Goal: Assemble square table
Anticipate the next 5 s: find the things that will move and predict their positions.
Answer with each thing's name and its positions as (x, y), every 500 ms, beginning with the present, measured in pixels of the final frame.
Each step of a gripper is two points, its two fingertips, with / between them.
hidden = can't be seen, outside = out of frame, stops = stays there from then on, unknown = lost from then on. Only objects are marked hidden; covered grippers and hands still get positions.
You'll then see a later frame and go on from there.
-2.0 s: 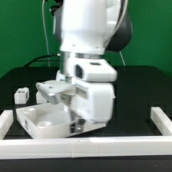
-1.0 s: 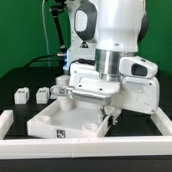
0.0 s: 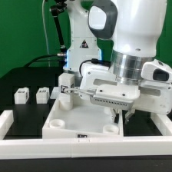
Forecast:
white square tabletop: (84, 119) (85, 126) (99, 123) (109, 121) (113, 121) (117, 121) (116, 123) stops
gripper: (121, 123)/(118, 123) (121, 128)/(118, 128) (135, 126)/(132, 126) (139, 127)/(137, 127) (148, 126)/(145, 125) (148, 126)/(145, 126) (148, 128)/(123, 124) (148, 129)/(120, 124) (152, 111)/(123, 105) (115, 81)/(86, 70) (78, 80)/(54, 67)

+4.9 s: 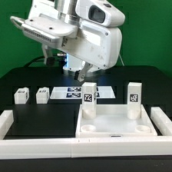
gripper: (77, 79)/(52, 67) (75, 80)/(57, 67) (49, 70)/(49, 59) (44, 67)/(53, 59) (33, 73)/(52, 67) (34, 77)/(57, 73) (28, 76)/(53, 76) (33, 82)/(56, 82) (29, 89)/(52, 87) (35, 92)/(57, 89) (34, 93)/(56, 90)

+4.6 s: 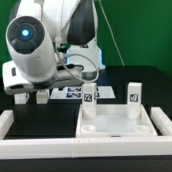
white table leg: (43, 95) (43, 95) (43, 95) (44, 95) (47, 95) (49, 94) (47, 81) (55, 67) (62, 52) (78, 52) (77, 57)
gripper: (35, 93)/(56, 89) (35, 94)/(56, 90) (33, 96)/(54, 91) (35, 97)/(56, 92) (39, 97)/(53, 93) (43, 97)/(51, 94) (41, 84)/(50, 80) (40, 62)/(50, 58) (48, 56)/(59, 53) (75, 53)/(89, 51) (70, 55)/(83, 55)

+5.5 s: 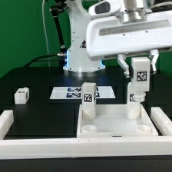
white square tabletop: (115, 123) (115, 123) (115, 123) (115, 123) (117, 123) (118, 124) stops
white table leg: (141, 78) (137, 78) (140, 92) (143, 107) (146, 109) (148, 110) (151, 112) stops
gripper: (125, 70)/(139, 69) (130, 75)/(144, 74) (132, 94)/(147, 93) (136, 105)/(150, 103) (139, 107)/(153, 105) (143, 111)/(157, 109) (139, 112)/(162, 110) (135, 113)/(166, 110) (137, 101)/(168, 97) (131, 107)/(162, 103) (137, 107)/(169, 102)

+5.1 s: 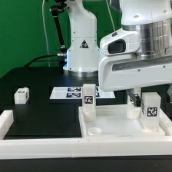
white square tabletop: (119, 124) (124, 123) (126, 124) stops
white table leg: (151, 112) (153, 111) (155, 113) (158, 114) (159, 114) (161, 114) (160, 114) (159, 114) stops
gripper: (139, 106)/(167, 102) (146, 104)/(161, 104) (150, 106)/(161, 109) (152, 104)/(164, 112) (141, 106)/(170, 110) (147, 111)/outside (153, 110)/(168, 112) (156, 110)/(166, 114) (159, 111)/(167, 115) (148, 110)/outside (144, 113)/outside

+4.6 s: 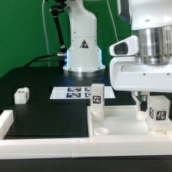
gripper: (147, 111)/outside (143, 113)/outside (151, 112)/(167, 113) (151, 111)/(161, 114) (156, 110)/(161, 115) (149, 109)/outside (144, 111)/outside (152, 112)/(167, 113) (155, 111)/(161, 115) (161, 110)/(163, 115) (147, 109)/outside

